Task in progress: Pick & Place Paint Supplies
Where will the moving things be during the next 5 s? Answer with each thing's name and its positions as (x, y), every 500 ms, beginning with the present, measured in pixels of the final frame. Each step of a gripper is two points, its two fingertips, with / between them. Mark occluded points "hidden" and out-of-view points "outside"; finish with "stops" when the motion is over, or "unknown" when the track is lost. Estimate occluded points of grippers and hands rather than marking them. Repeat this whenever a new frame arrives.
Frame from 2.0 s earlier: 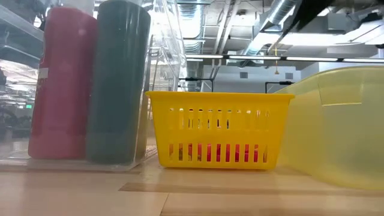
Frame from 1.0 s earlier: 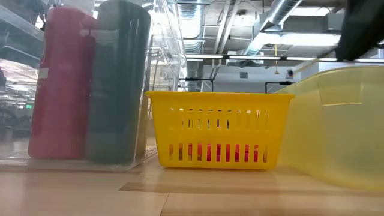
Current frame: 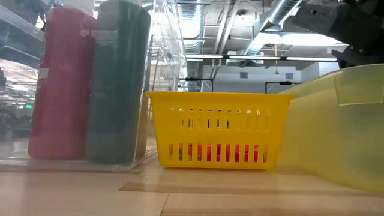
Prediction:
wooden paintbrush: (318, 151) (316, 162) (314, 167) (314, 167) (314, 167) (314, 167) (306, 166) stops
translucent yellow plastic bin: (350, 127) (351, 127) (351, 127) (351, 127) (351, 127) (351, 127) (343, 127) (342, 127) stops
robot's right gripper: (331, 124)/(332, 124) (320, 120)/(328, 122) (305, 63)/(313, 67) (382, 23)/(382, 23) outside outside outside outside outside (344, 36)/(344, 36) (265, 14)/(265, 14)

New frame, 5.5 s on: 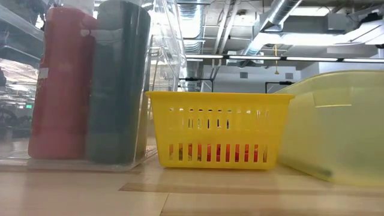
robot's left gripper: (113, 66)/(113, 66) (114, 65)/(114, 65) (114, 65)/(114, 65) (114, 65)/(114, 65) (114, 65)/(114, 65) (114, 63)/(114, 63) (114, 63)/(114, 63) (113, 54)/(113, 54) (106, 32)/(106, 32) stops
robot's right gripper: outside outside (288, 30)/(288, 30) (303, 51)/(303, 51) (311, 47)/(311, 47) (304, 54)/(304, 54) stops

